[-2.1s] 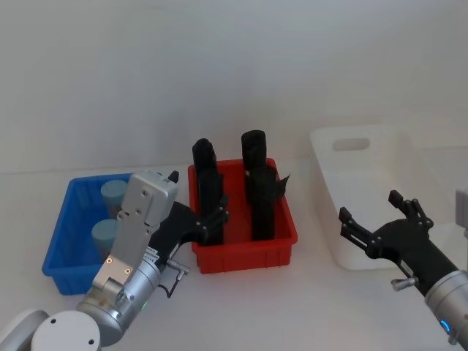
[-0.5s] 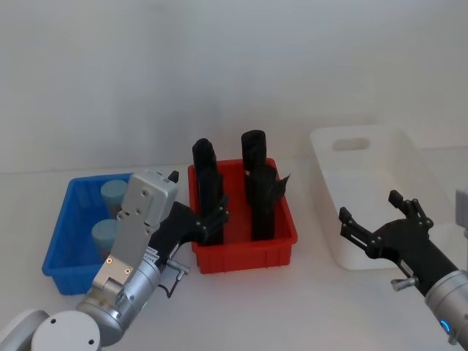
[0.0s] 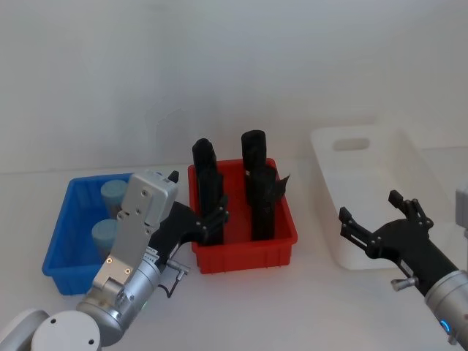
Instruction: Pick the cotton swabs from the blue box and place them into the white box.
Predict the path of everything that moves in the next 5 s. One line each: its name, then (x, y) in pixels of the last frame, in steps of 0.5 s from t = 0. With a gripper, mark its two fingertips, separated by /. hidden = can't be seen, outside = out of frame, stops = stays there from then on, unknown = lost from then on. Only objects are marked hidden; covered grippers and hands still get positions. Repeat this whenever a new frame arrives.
cotton swab jar with light blue lid: (109, 241) (109, 241) hidden hidden (109, 241) (109, 241) (108, 240) (112, 229) (117, 214) (122, 200) (128, 193)
robot's left gripper: (175, 178)/(222, 200) (172, 178)/(220, 199) (151, 179)/(198, 196) (121, 191)/(166, 204) (101, 207)/(144, 218) (85, 218)/(128, 227) (80, 224)/(122, 232) (90, 226)/(117, 230) (92, 207)/(119, 213) (105, 179)/(134, 189) (112, 170)/(142, 181)

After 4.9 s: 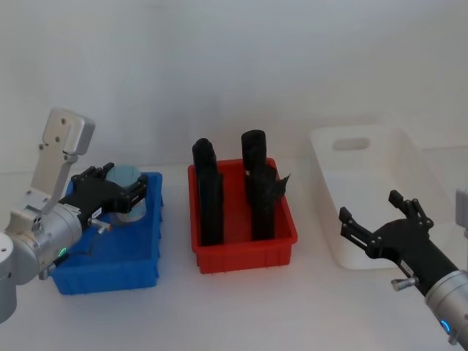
cotton swab jar with light blue lid: (127, 194) (131, 192) (154, 193) (183, 196) (212, 202) (229, 207) (238, 210) stops
robot's left gripper: (111, 171)/(141, 181) (116, 169)/(145, 180) (140, 170)/(168, 182) (169, 171)/(195, 185) (202, 176)/(226, 194) (222, 181)/(246, 201) (229, 183)/(253, 203) stops
robot's right gripper: (342, 212)/(390, 195) (342, 212)/(390, 195) (342, 212)/(390, 195) (342, 212)/(390, 195) (342, 212)/(390, 195) (342, 212)/(390, 195) (339, 214)/(386, 196) (307, 229)/(349, 203) (270, 248)/(305, 214) (242, 251)/(272, 213) (229, 242)/(256, 204)

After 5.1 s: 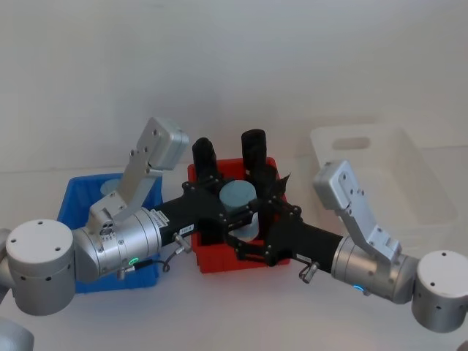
cotton swab jar with light blue lid: (241, 211) (238, 211) (238, 207) (260, 201) (309, 185) (349, 182) (346, 208) (340, 203) stops
robot's left gripper: (232, 184)/(255, 204) (231, 183)/(255, 204) (226, 179)/(260, 210) (226, 179)/(260, 210) (226, 179)/(260, 210) (226, 179)/(260, 210) (226, 179)/(260, 210) (226, 179)/(260, 210) (226, 179)/(260, 210) (216, 179)/(253, 208) (200, 177)/(242, 205)
robot's right gripper: (227, 240)/(253, 203) (224, 228)/(242, 204) (224, 225)/(242, 201) (244, 218)/(263, 195) (292, 200)/(314, 181) (339, 182)/(364, 169) (350, 182)/(389, 165) (354, 179)/(394, 162) (356, 177)/(396, 161) (353, 186)/(394, 169) (348, 199)/(392, 182)

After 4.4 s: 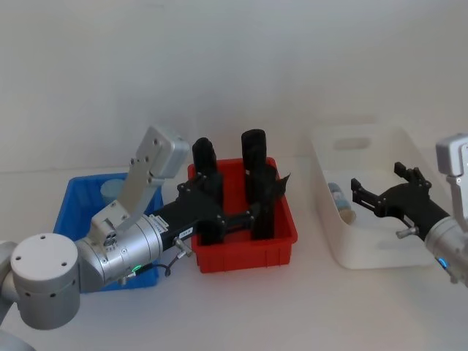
robot's left gripper: (218, 179)/(255, 208) (204, 177)/(245, 205) (186, 177)/(231, 202) (175, 178)/(223, 200) stops
robot's right gripper: (354, 183)/(395, 167) (349, 196)/(392, 179) (344, 208)/(390, 191) (342, 212)/(390, 195) (343, 212)/(390, 195) (342, 212)/(390, 195) (342, 212)/(390, 195) (342, 212)/(390, 195) (342, 212)/(390, 195) (342, 212)/(390, 195) (331, 205)/(377, 187)

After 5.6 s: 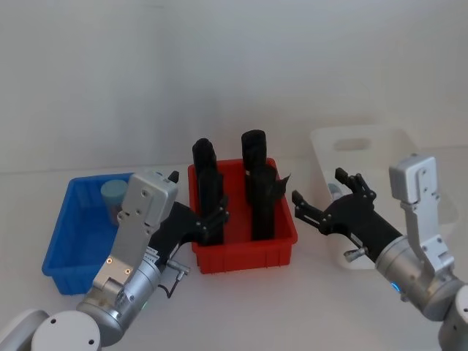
black garbage bag roll: (263, 203) (263, 203) (263, 203) (263, 203) (260, 202) (257, 192) (273, 162) (314, 140) (346, 142) (351, 180) (343, 195)
robot's right gripper: (294, 195)/(336, 173) (274, 194)/(312, 171) (258, 192)/(292, 168) (248, 191)/(278, 168) (244, 189)/(261, 176) (241, 175)/(258, 163) (259, 139)/(278, 127) (304, 118)/(326, 106) (336, 122)/(359, 111) (333, 135)/(360, 122) (322, 145)/(364, 124)

